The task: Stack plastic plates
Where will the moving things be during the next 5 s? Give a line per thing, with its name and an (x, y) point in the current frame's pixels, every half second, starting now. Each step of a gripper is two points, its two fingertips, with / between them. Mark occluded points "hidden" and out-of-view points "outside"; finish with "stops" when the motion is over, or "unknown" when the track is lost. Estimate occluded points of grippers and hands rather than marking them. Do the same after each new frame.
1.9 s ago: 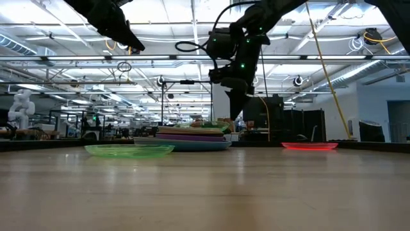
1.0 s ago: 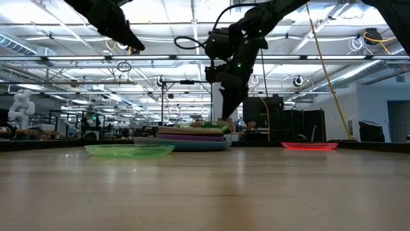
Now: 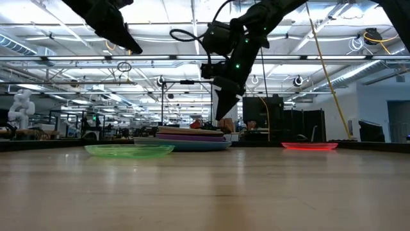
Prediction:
robot's left gripper: (142, 52)/(140, 51) (129, 72)/(127, 70) (116, 103)/(114, 101) (124, 126)/(122, 125) (129, 136)/(129, 137) (128, 144)/(128, 146) (126, 147)/(126, 149) (126, 148)/(126, 149) (126, 148)/(126, 148) (126, 137)/(126, 137) (133, 119)/(133, 119)
robot's right gripper: (218, 120)/(218, 120) (225, 120)/(225, 120) (227, 86)/(227, 86) (229, 86)/(229, 86) stops

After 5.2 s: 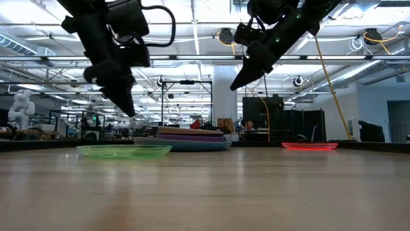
robot's left gripper: (133, 115)/(133, 115) (106, 138)/(104, 137) (110, 141)/(110, 140) (117, 139)/(116, 137) (122, 141)/(120, 140) (123, 146)/(121, 145) (121, 153)/(120, 154) (123, 143)/(123, 142) (127, 128)/(127, 128) (121, 129)/(118, 129) (111, 107)/(106, 107)
robot's right gripper: (231, 88)/(231, 88) (234, 91)/(234, 91) (234, 91)/(234, 91) (234, 91)/(234, 91) (234, 91)/(234, 91) (234, 91)/(234, 91) (234, 91)/(234, 91) (234, 91)/(234, 91) (234, 91)/(234, 91) (228, 86)/(228, 86) (194, 54)/(197, 61)

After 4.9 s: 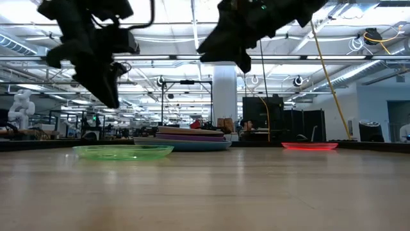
translucent green plate: (123, 152) (123, 152) (123, 152) (121, 152) (120, 152) (117, 152) (117, 153) (123, 146) (162, 108) (185, 106) (195, 114)
robot's left gripper: (117, 108)/(113, 108) (91, 117)/(84, 118) (78, 117)/(69, 117) (73, 116)/(64, 116) (73, 114)/(65, 115) (75, 112)/(67, 113) (75, 112)/(67, 113) (94, 99)/(88, 101) (121, 53)/(117, 56) (140, 42)/(139, 45) (143, 57)/(143, 59)
robot's right gripper: (199, 53)/(201, 60) (174, 84)/(180, 90) (180, 129)/(188, 131) (170, 143)/(178, 145) (164, 149)/(173, 151) (162, 148)/(169, 150) (165, 148)/(166, 149) (167, 138)/(167, 138) (188, 94)/(188, 94) (212, 84)/(212, 84) (212, 110)/(213, 110)

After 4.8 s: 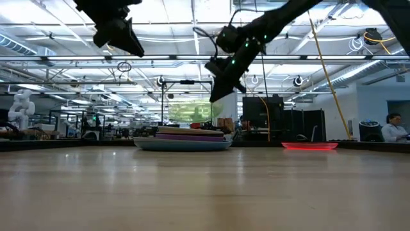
translucent green plate: (195, 111) (194, 119) (192, 128) (192, 128) (192, 128) (192, 128) (192, 128) (192, 128) (192, 129) (192, 130) hidden
translucent red plate: (309, 146) (309, 146) (309, 146) (310, 144) (312, 144) (313, 145) (297, 141) (250, 128) (202, 118) (191, 127) (190, 128)
robot's left gripper: (144, 53)/(143, 55) (139, 61)/(139, 64) (130, 67)/(130, 70) (131, 68)/(131, 71) (129, 71)/(130, 73) (129, 73)/(129, 76) (131, 73)/(131, 76) (134, 71)/(135, 73) (134, 71)/(135, 73) (134, 71)/(135, 73) (136, 77)/(135, 79)
robot's right gripper: (211, 100)/(211, 100) (213, 113)/(215, 114) (235, 114)/(239, 115) (276, 132)/(280, 130) (292, 144)/(296, 141) (291, 145)/(295, 142) (286, 145)/(286, 145) (241, 122)/(241, 122) (194, 103)/(194, 103) (192, 105)/(196, 104) (185, 116)/(188, 116)

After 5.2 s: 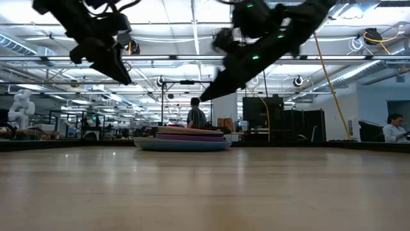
robot's left gripper: (132, 82)/(130, 84) (119, 55)/(117, 54) (113, 66)/(110, 64) (115, 64)/(112, 62) (118, 77)/(117, 75) (113, 100)/(114, 98) stops
robot's right gripper: (198, 101)/(199, 101) (263, 71)/(262, 72) (309, 46)/(306, 49) (320, 56)/(317, 58) (313, 71)/(312, 71) stops

